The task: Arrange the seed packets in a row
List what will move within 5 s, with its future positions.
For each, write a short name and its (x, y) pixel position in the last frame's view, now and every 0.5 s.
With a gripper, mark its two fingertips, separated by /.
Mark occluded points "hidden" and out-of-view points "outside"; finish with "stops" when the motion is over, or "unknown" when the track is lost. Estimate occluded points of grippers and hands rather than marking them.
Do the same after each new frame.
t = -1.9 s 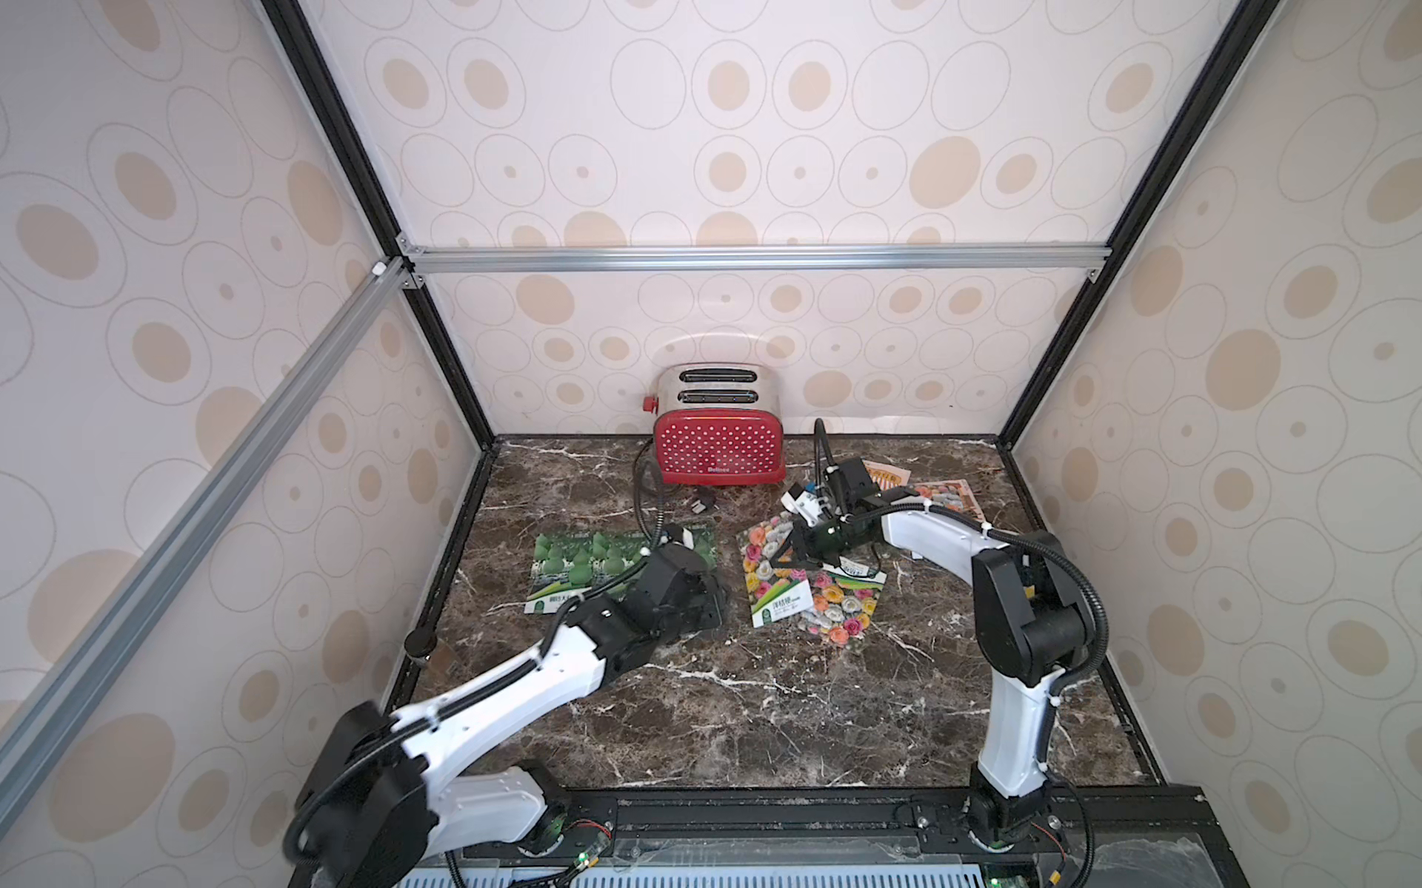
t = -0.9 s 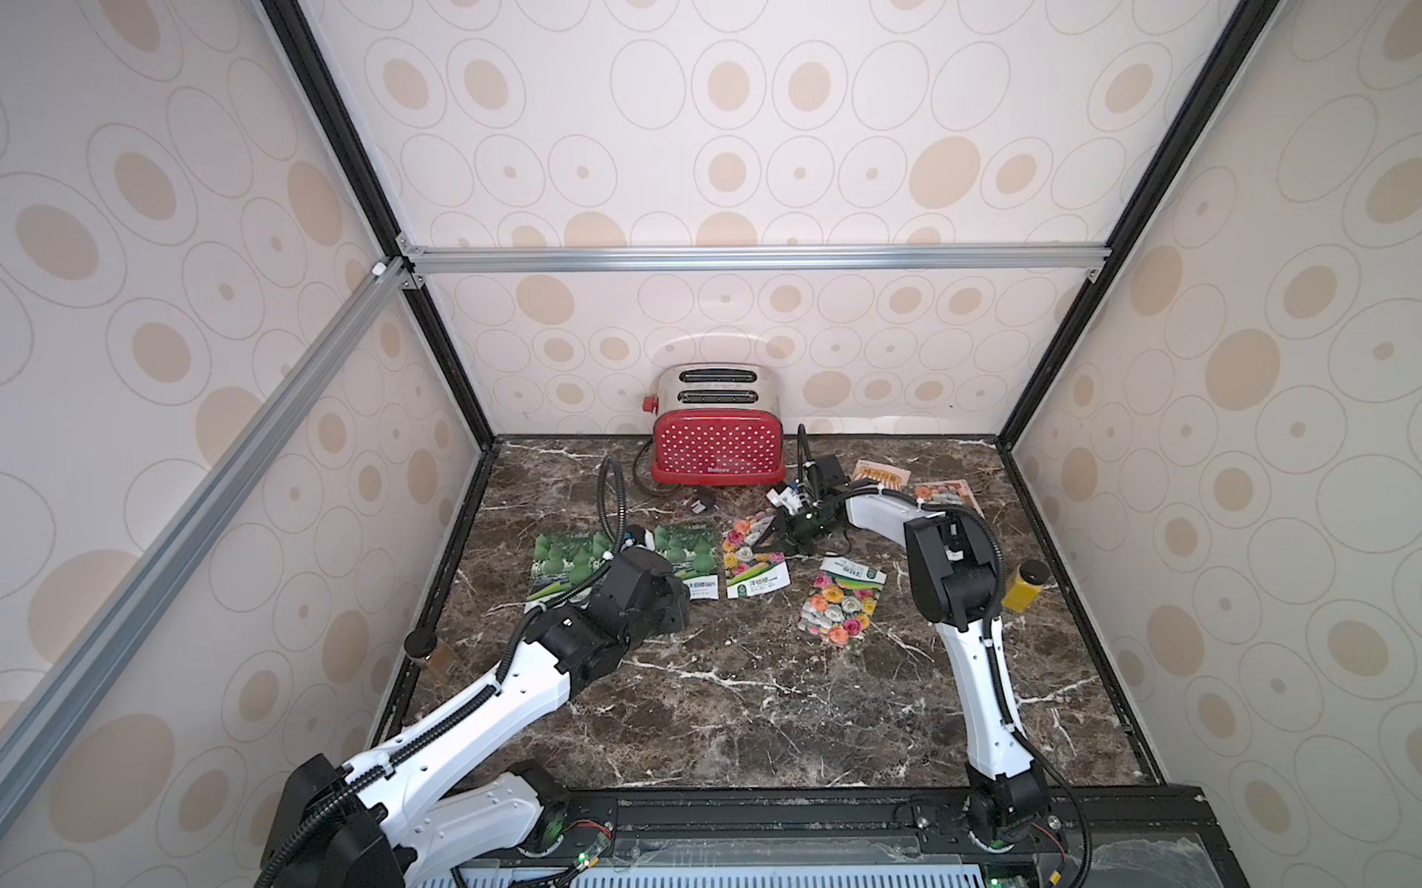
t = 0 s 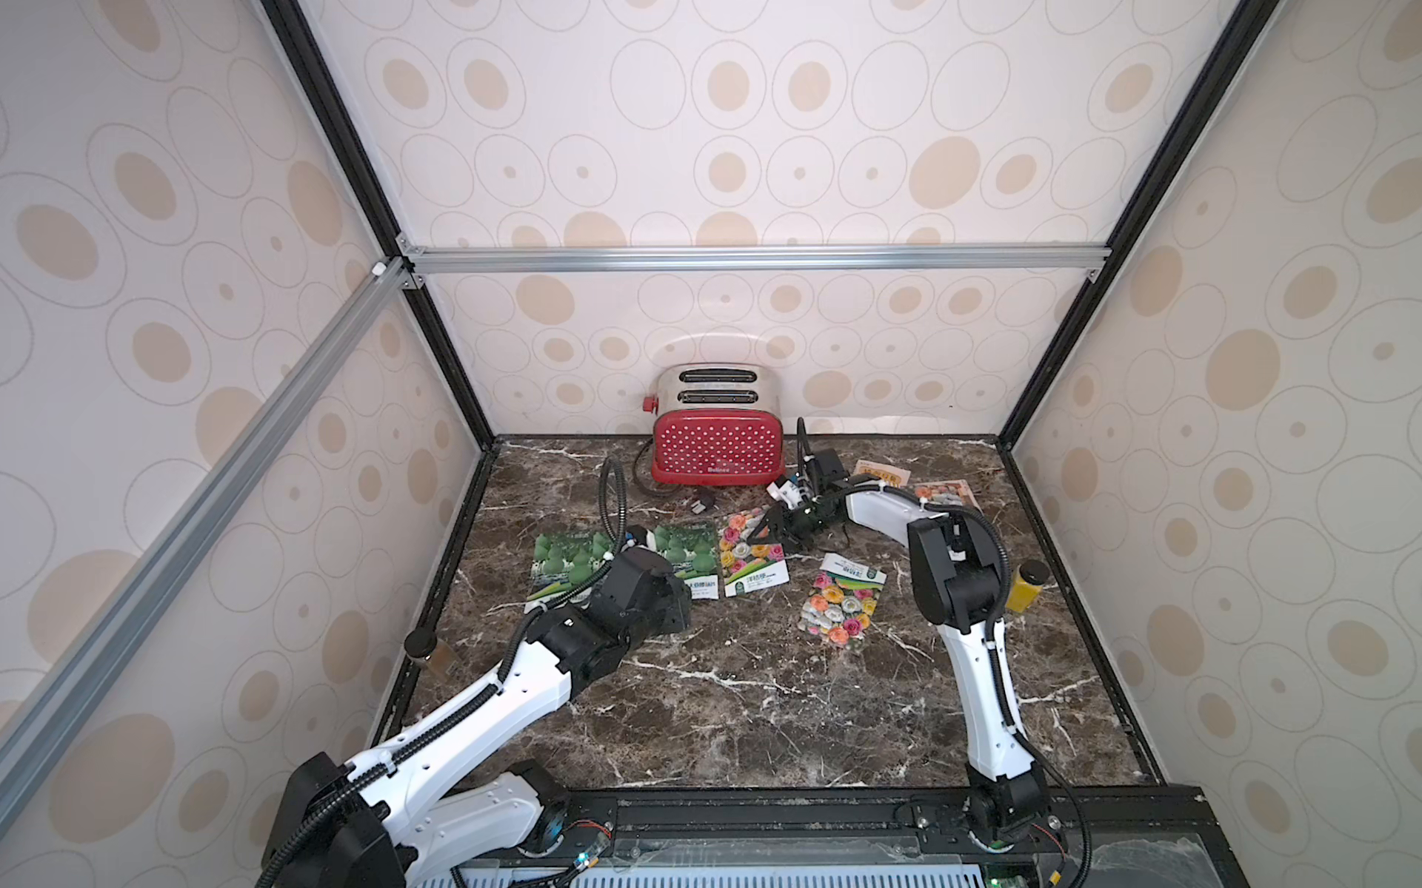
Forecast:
colorful flower seed packet: (842, 599) (842, 599) (843, 601) (853, 613) (857, 618) (858, 615) (867, 617) (868, 615) (871, 627) (859, 630) (852, 625)
robot's left gripper: (656, 598)/(688, 592) (656, 598)/(688, 592) (657, 602)/(690, 597) (731, 580)/(761, 580) (775, 593)/(802, 597) (794, 617)/(822, 621) (794, 645)/(823, 649) (819, 630)/(846, 633) (821, 608)/(846, 610) (813, 595)/(838, 597) (817, 589)/(841, 590)
robot's right gripper: (749, 542)/(759, 548) (753, 541)/(767, 548) (764, 537)/(783, 545) (841, 580)/(866, 590) (868, 602)/(894, 614) (880, 613)/(906, 625) (883, 589)/(909, 599) (881, 588)/(905, 598) (888, 624)/(913, 636) (883, 637)/(907, 650) (882, 635)/(894, 642)

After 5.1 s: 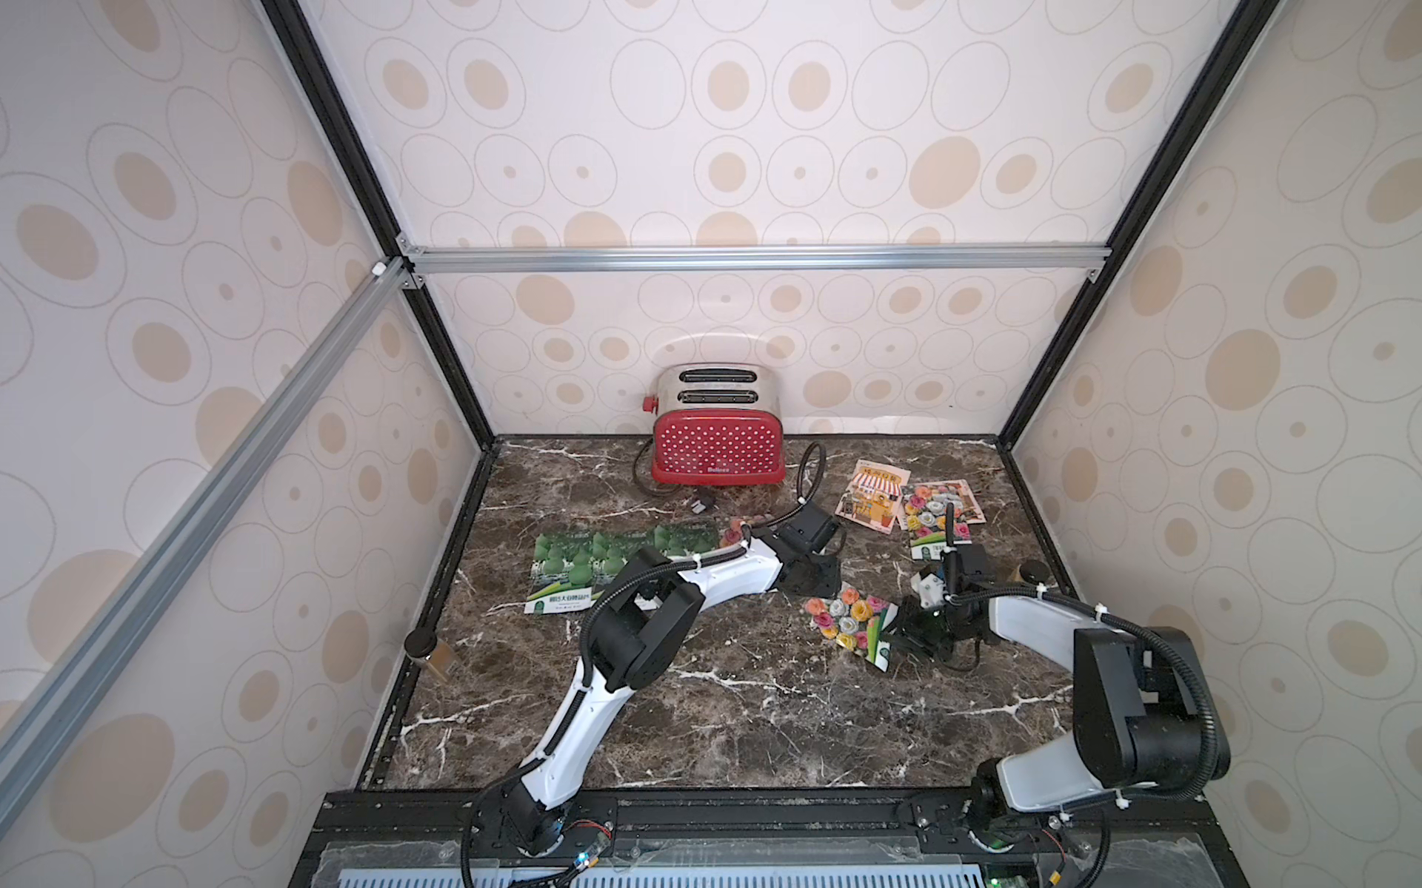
colorful flower seed packet: (851, 624) (853, 607) (864, 571) (866, 555) (863, 547) (860, 542) (833, 540) (810, 535) (817, 547) stops
robot's left gripper: (817, 589)/(840, 590) (818, 587)/(841, 589) (810, 547)/(836, 545) (802, 571)/(825, 564) (824, 562)/(844, 554) (836, 553)/(844, 549) (817, 542)/(818, 542) (796, 538)/(797, 537) stops
robot's right gripper: (882, 636)/(889, 641) (883, 632)/(884, 633) (895, 591)/(896, 592) (895, 577)/(896, 577) (890, 570)/(890, 570) (884, 566)/(884, 566) (882, 562)/(898, 581) (878, 529)/(897, 545) (861, 490)/(876, 504) (841, 471)/(854, 485) (839, 478)/(851, 492)

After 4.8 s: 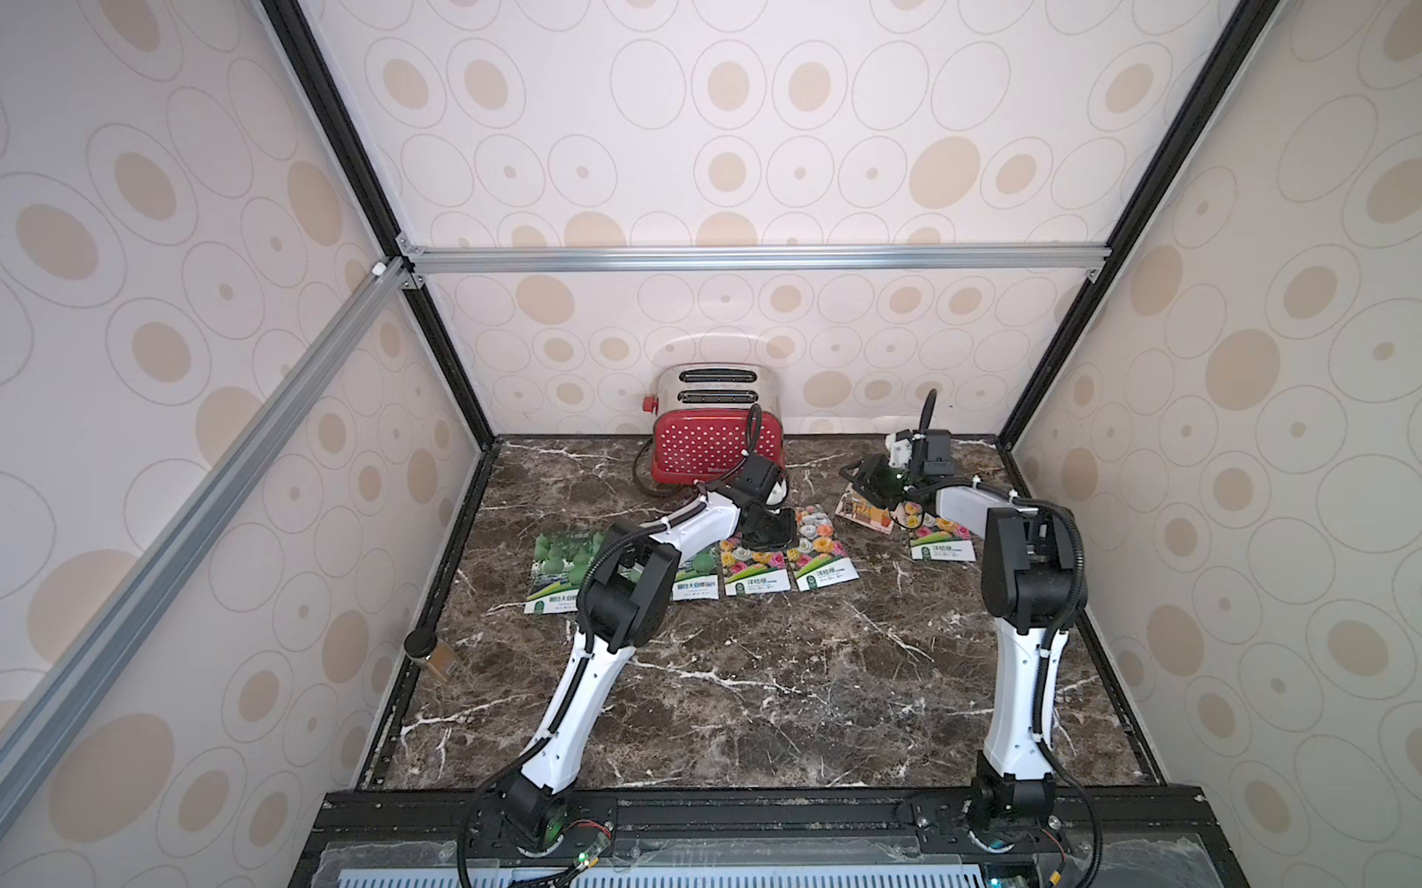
robot's left gripper: (790, 545)/(798, 544) (786, 539)/(806, 537) (775, 534)/(799, 532) (770, 539)/(795, 537) (780, 534)/(805, 531) (791, 529)/(815, 527) (821, 536)/(845, 535) (815, 544)/(838, 542) (800, 548)/(823, 547) (804, 544)/(827, 543) (843, 491)/(866, 492)
robot's right gripper: (840, 471)/(852, 485) (838, 480)/(850, 493) (838, 484)/(850, 497) (841, 487)/(853, 500) (858, 497)/(871, 510) (860, 508)/(873, 521) (857, 508)/(871, 521) (858, 509)/(871, 521) (857, 508)/(871, 521) (867, 497)/(881, 509) (928, 474)/(950, 487)

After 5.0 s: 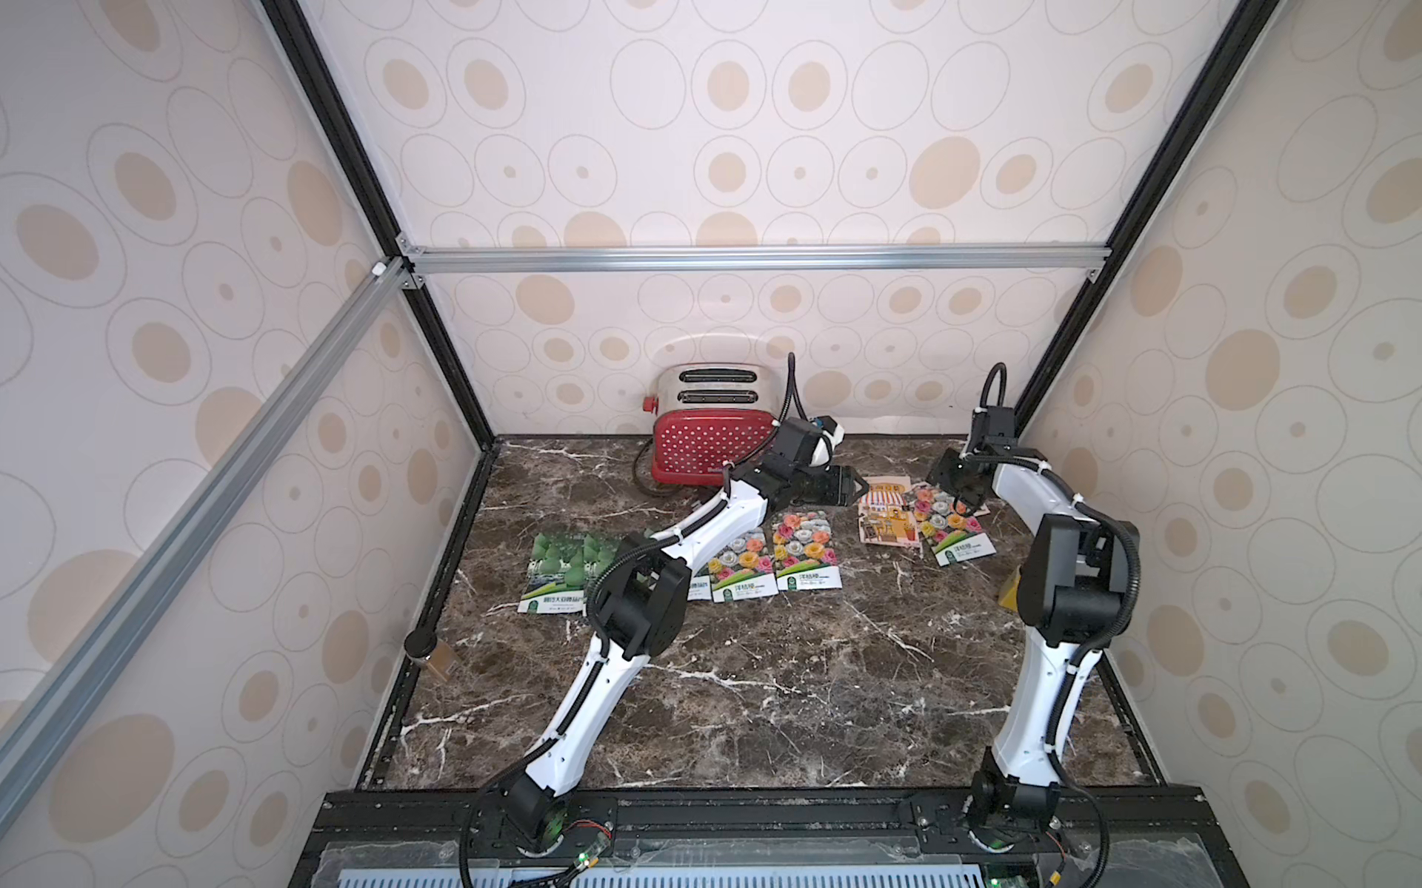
colorful flower seed packet: (949, 524) (949, 524) (942, 542) (937, 549) (931, 555) (926, 562) (919, 559) (910, 555) (897, 559) (893, 558) (875, 541)
robot's left gripper: (845, 490)/(869, 490) (852, 520)/(876, 521) (861, 530)/(884, 531) (876, 552)/(899, 554) (882, 558)/(906, 561) (887, 561)/(911, 563) (890, 559)/(914, 560) (889, 555)/(912, 556) (893, 557)/(912, 558) (893, 559)/(903, 559) (879, 538)/(883, 538)
robot's right gripper: (930, 475)/(953, 488) (933, 497)/(956, 510) (920, 528)/(943, 542) (910, 545)/(932, 561) (930, 539)/(957, 554) (939, 553)/(965, 569) (927, 546)/(949, 561) (925, 547)/(937, 556) (909, 553)/(918, 561) (914, 547)/(924, 556) (914, 507)/(921, 514)

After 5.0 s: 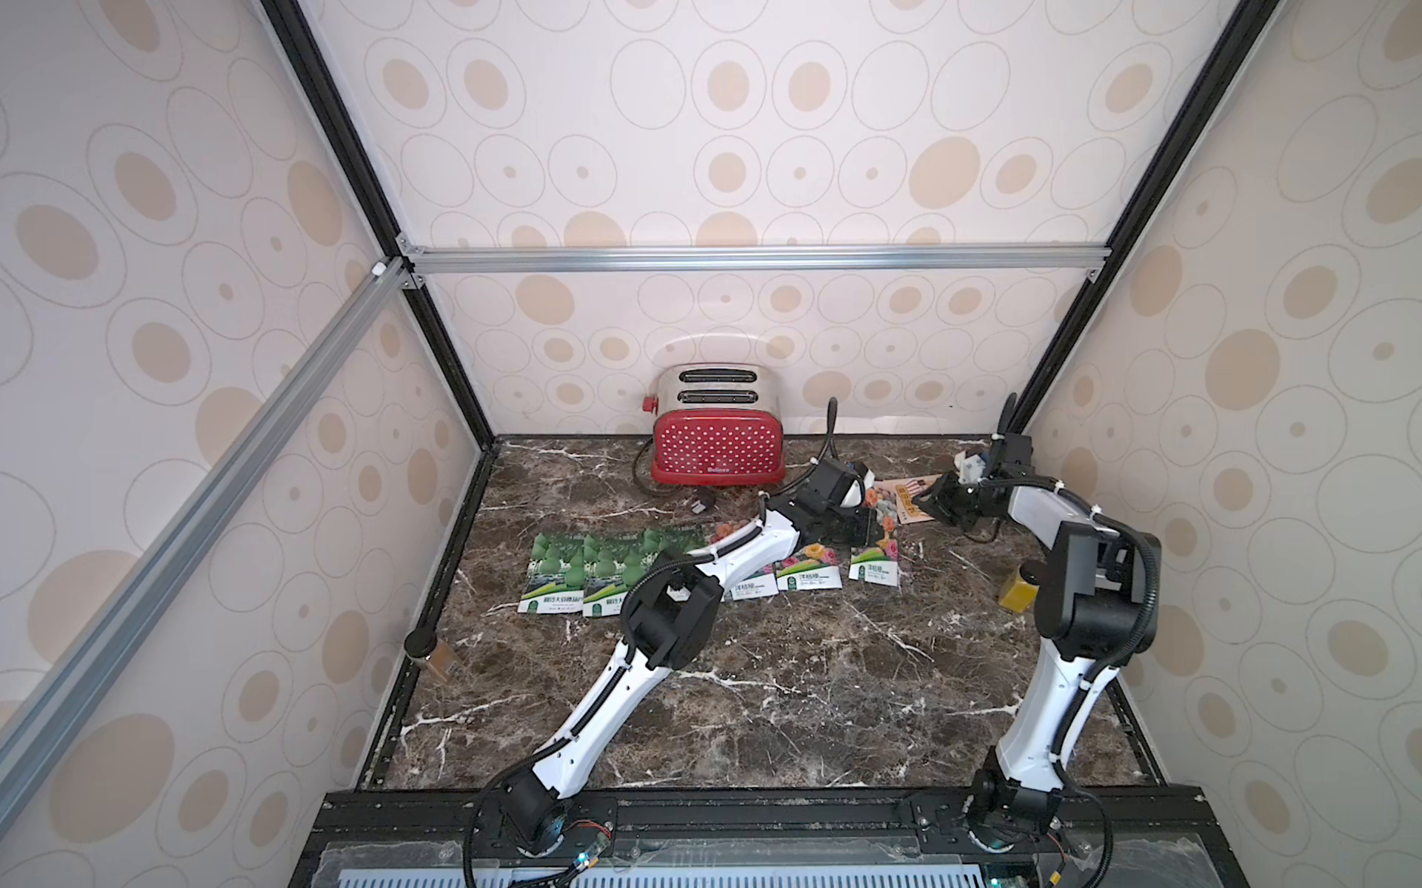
colorful flower seed packet: (873, 539) (835, 511) (833, 511) (832, 514) (837, 517) (854, 534) (866, 541) stops
orange striped seed packet: (889, 508) (869, 515) (869, 515) (882, 530) (915, 562) (930, 587) stops
robot's left gripper: (877, 533)/(882, 534) (848, 509)/(852, 509) (844, 506)/(848, 506) (840, 508)/(844, 508) (847, 512)/(851, 512) (857, 534)/(862, 534) (865, 539)/(872, 539) (866, 538)/(877, 537) (864, 537)/(882, 536) (863, 536)/(881, 536) (852, 535)/(874, 536)
robot's right gripper: (912, 500)/(919, 506) (856, 480)/(858, 482) (845, 489)/(847, 491) (858, 514)/(860, 515) (903, 541)/(905, 543) (918, 566)/(920, 568) (930, 567)/(932, 569) (917, 548)/(922, 552) (880, 539)/(884, 542) (878, 551)/(881, 554) (880, 556)/(882, 558)

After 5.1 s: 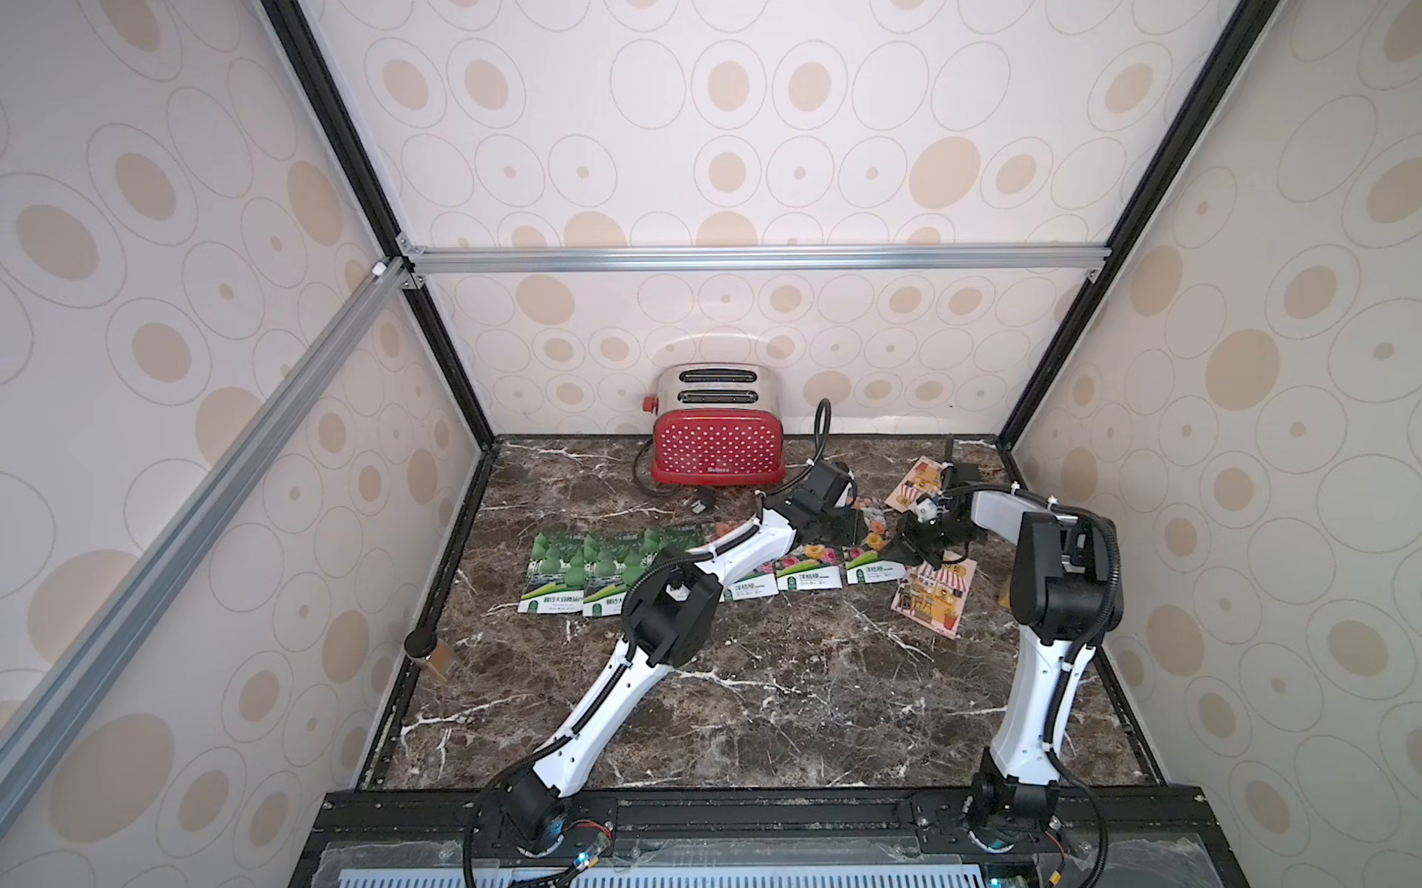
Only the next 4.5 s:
robot's left gripper: (845, 530)/(868, 532) (840, 488)/(866, 492) (828, 488)/(853, 491) (828, 491)/(853, 496) (835, 485)/(860, 491) (829, 501)/(852, 507) (827, 496)/(850, 502) (821, 495)/(845, 501) stops
robot's right gripper: (880, 556)/(882, 558) (880, 555)/(883, 558) (886, 542)/(890, 546) (917, 485)/(933, 498) (928, 495)/(948, 511) (929, 496)/(949, 513) (931, 499)/(945, 510) (937, 508)/(938, 508) (936, 523)/(944, 529) (941, 524)/(965, 540)

